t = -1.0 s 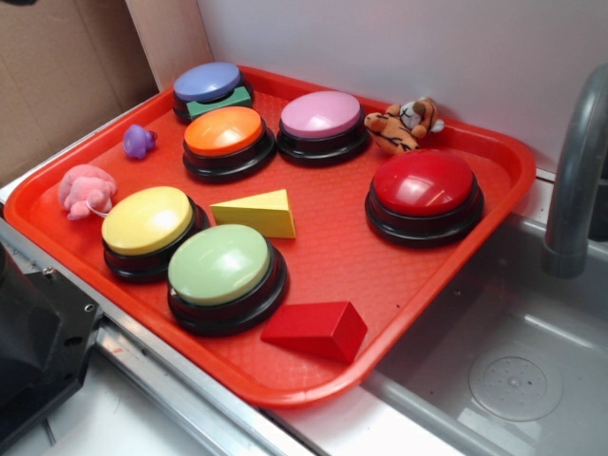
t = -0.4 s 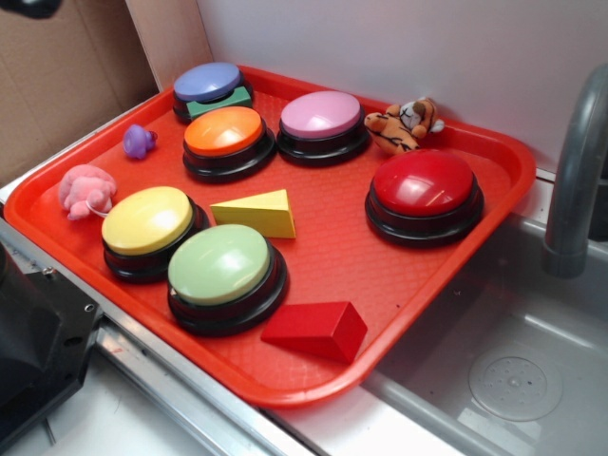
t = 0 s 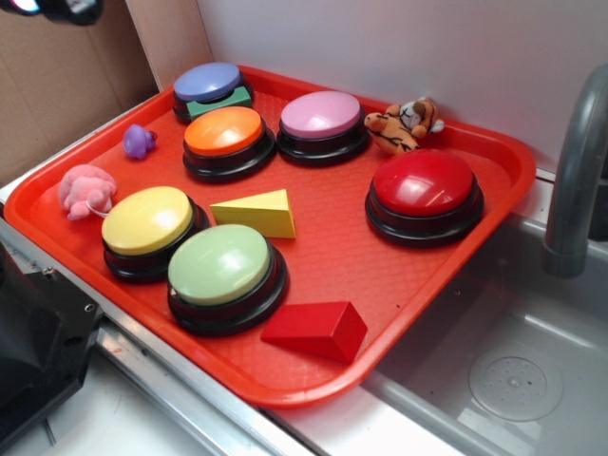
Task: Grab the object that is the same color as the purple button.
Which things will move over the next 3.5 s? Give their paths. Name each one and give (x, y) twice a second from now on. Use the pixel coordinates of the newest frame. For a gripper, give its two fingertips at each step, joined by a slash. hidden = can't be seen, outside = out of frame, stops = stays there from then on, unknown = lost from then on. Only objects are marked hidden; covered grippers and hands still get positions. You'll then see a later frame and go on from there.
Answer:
purple rubber duck: (139, 142) (139, 142) (139, 142) (137, 141) (134, 140) (132, 139) (124, 128) (110, 106)
robot's right gripper: (39, 15)/(87, 23) (68, 42)/(116, 48) (94, 90)/(138, 97) (109, 130)/(153, 139) (124, 134)/(166, 144) (129, 135)/(156, 140) (128, 137)/(156, 141) (108, 85)/(141, 86)

